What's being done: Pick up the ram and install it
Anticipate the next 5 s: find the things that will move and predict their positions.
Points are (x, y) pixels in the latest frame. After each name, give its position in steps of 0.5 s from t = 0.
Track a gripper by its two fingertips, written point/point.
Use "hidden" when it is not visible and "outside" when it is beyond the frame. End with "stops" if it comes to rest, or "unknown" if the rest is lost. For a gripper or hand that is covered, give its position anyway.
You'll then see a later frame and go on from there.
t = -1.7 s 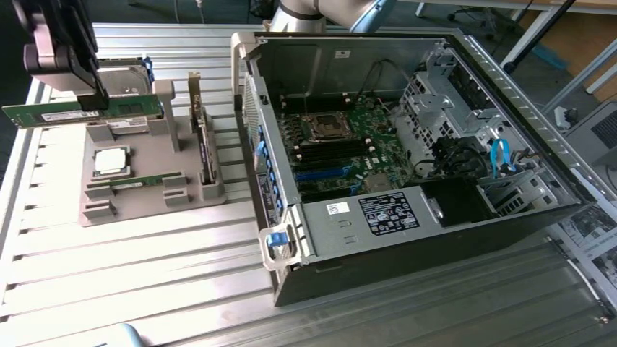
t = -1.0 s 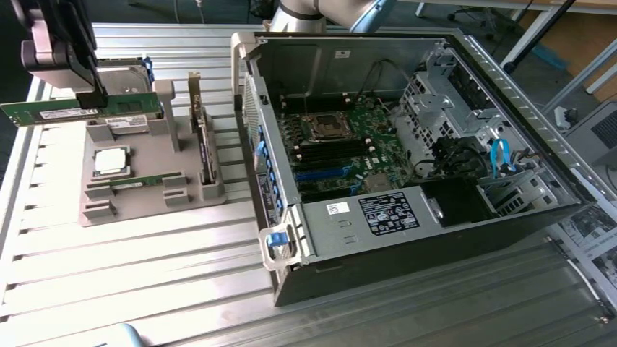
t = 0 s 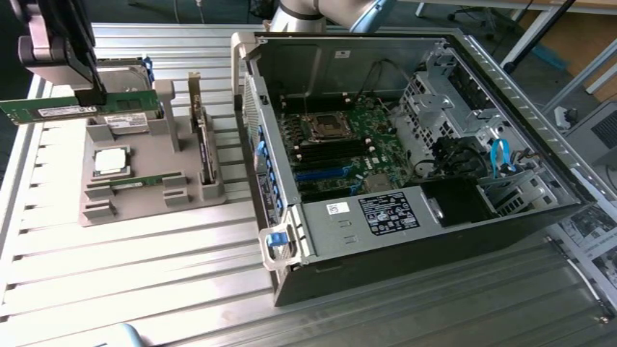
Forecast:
green RAM stick: (79, 106) (77, 104) (76, 102) (75, 101) (73, 99) (72, 98) (71, 96) (71, 94) (70, 93) (74, 92) (78, 92)
gripper: (95, 95)/(95, 97) (94, 94)/(94, 95) (94, 92)/(94, 94) (93, 90)/(93, 92) (92, 88)/(92, 90) (91, 87)/(91, 88) (91, 85)/(90, 86) (89, 82)/(89, 84) (89, 80)/(89, 82) (92, 80)/(92, 82) (96, 80)/(96, 82)

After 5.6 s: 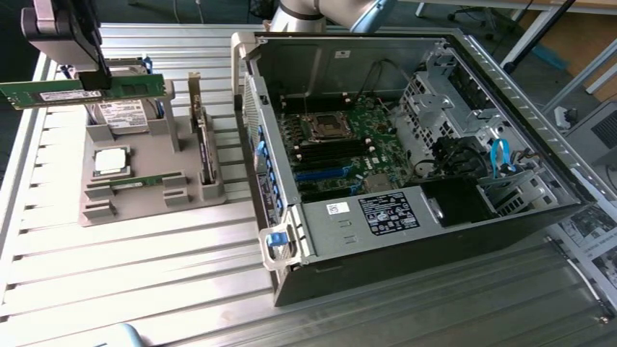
green RAM stick: (84, 92) (90, 91) (95, 91) (98, 91) (102, 91) (106, 90) (110, 90) (113, 90) (117, 90) (120, 89) (123, 89)
gripper: (100, 80)/(100, 81) (106, 80)/(106, 81) (110, 79)/(110, 81) (114, 79)/(114, 81) (118, 79)/(118, 81) (122, 79)/(122, 81) (125, 79)/(126, 81) (128, 79)/(128, 80) (131, 79)/(131, 80) (135, 79)/(135, 80) (137, 79)/(137, 80)

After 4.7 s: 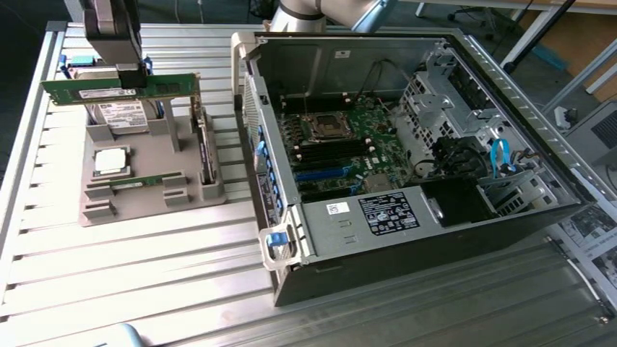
green RAM stick: (121, 89) (124, 89) (126, 89) (129, 89) (132, 89) (135, 88) (138, 88) (140, 88) (144, 88) (147, 88) (149, 88)
gripper: (136, 79)/(136, 80) (138, 79)/(138, 80) (140, 78)/(140, 80) (143, 78)/(143, 80) (145, 78)/(145, 80) (148, 78)/(148, 80) (151, 78)/(151, 80) (154, 78)/(154, 80) (157, 78)/(158, 80) (161, 78)/(161, 79) (163, 78)/(163, 79)

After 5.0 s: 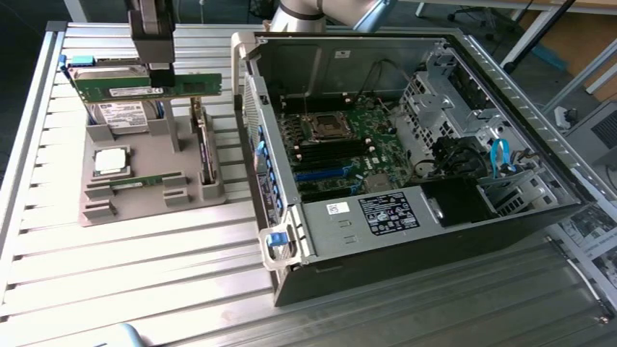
green RAM stick: (149, 88) (152, 88) (155, 88) (157, 87) (160, 87) (162, 87) (164, 87) (167, 87) (169, 87) stops
gripper: (163, 78)/(163, 79) (166, 78)/(166, 79) (168, 78)/(168, 79) (171, 77)/(171, 79) (173, 77)/(173, 79) (176, 77)/(176, 79) (178, 77)/(178, 79) (180, 77)/(180, 79) (182, 77)/(183, 79) stops

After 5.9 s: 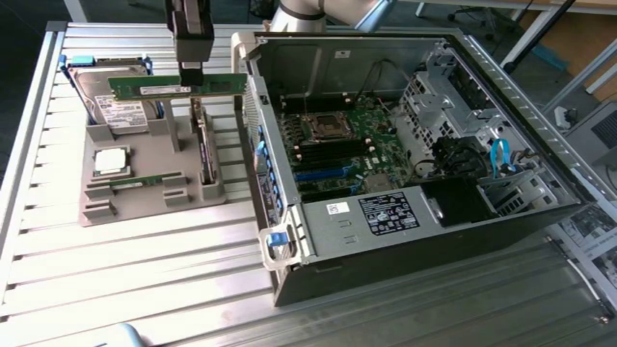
green RAM stick: (178, 86) (182, 86) (184, 86) (187, 86) (189, 86) (191, 86) (193, 86) (195, 86) (198, 86) (201, 85) (206, 85)
gripper: (191, 77)/(192, 79) (194, 77)/(194, 78) (196, 77)/(197, 78) (198, 77)/(199, 78) (200, 77)/(201, 78) (202, 77)/(203, 78) (204, 77)/(204, 78) (206, 76)/(206, 78) (209, 76)/(210, 78) (213, 76)/(213, 78) (217, 76)/(217, 78)

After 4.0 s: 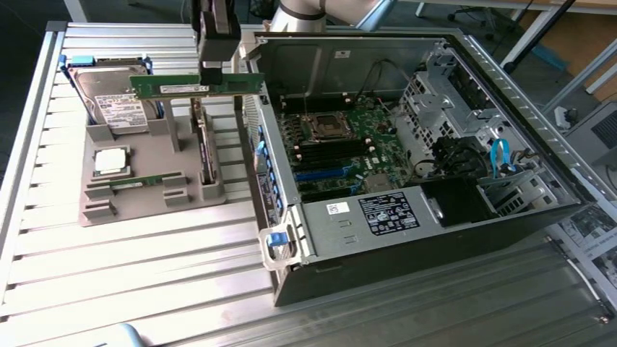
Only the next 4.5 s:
green RAM stick: (198, 86) (201, 85) (206, 85) (211, 85) (220, 84) (229, 84) (236, 84) (243, 83) (250, 83) (260, 83)
gripper: (209, 76)/(210, 78) (213, 76)/(213, 78) (217, 76)/(217, 78) (222, 76)/(222, 77) (229, 76)/(230, 77) (239, 75)/(240, 77) (246, 75)/(246, 77) (251, 75)/(252, 77) (258, 75)/(258, 76) (267, 74)/(267, 76)

